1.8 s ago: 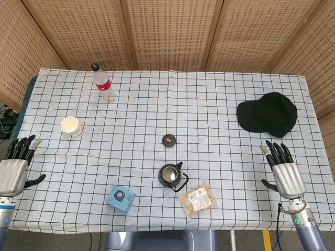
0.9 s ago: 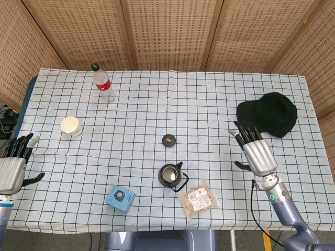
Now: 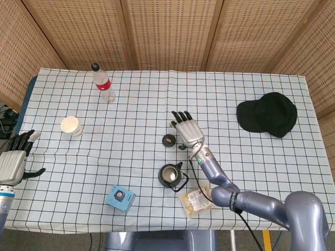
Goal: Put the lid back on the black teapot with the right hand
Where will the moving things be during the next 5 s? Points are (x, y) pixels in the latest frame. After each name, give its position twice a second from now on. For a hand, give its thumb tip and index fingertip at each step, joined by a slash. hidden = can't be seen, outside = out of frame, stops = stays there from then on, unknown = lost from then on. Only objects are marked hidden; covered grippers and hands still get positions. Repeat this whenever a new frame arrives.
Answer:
black teapot lid: (169, 141) (169, 141) (169, 141) (169, 141) (170, 141) (167, 140) (171, 141) (175, 153) (172, 165) (167, 170) (167, 171)
left hand: (45, 169)/(40, 133) (44, 168)/(38, 132) (45, 169)/(39, 133) (47, 170)/(42, 134) (48, 172)/(43, 135) (48, 172)/(44, 135) (47, 171)/(43, 135) (49, 172)/(45, 136) (51, 173)/(48, 137) stops
right hand: (178, 147)/(171, 124) (171, 150)/(163, 128) (170, 151)/(163, 129) (170, 151)/(163, 130) (171, 149)/(164, 129) (169, 147)/(162, 128) (174, 150)/(166, 128) (179, 162)/(169, 141) (177, 173)/(166, 152) (173, 178)/(160, 158) (173, 179)/(159, 159)

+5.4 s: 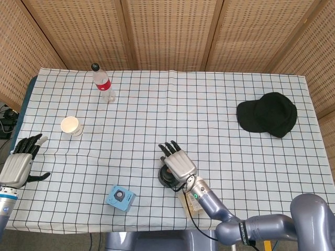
right hand: (174, 179)/(161, 158) (176, 179)/(164, 159) (178, 179)/(163, 156) (180, 175)/(165, 151) (179, 168)/(171, 149) (179, 168)/(174, 155) (180, 171)/(173, 159) (178, 174)/(171, 161) (179, 173)/(171, 160) (197, 161)/(188, 142) (227, 158)/(219, 128)

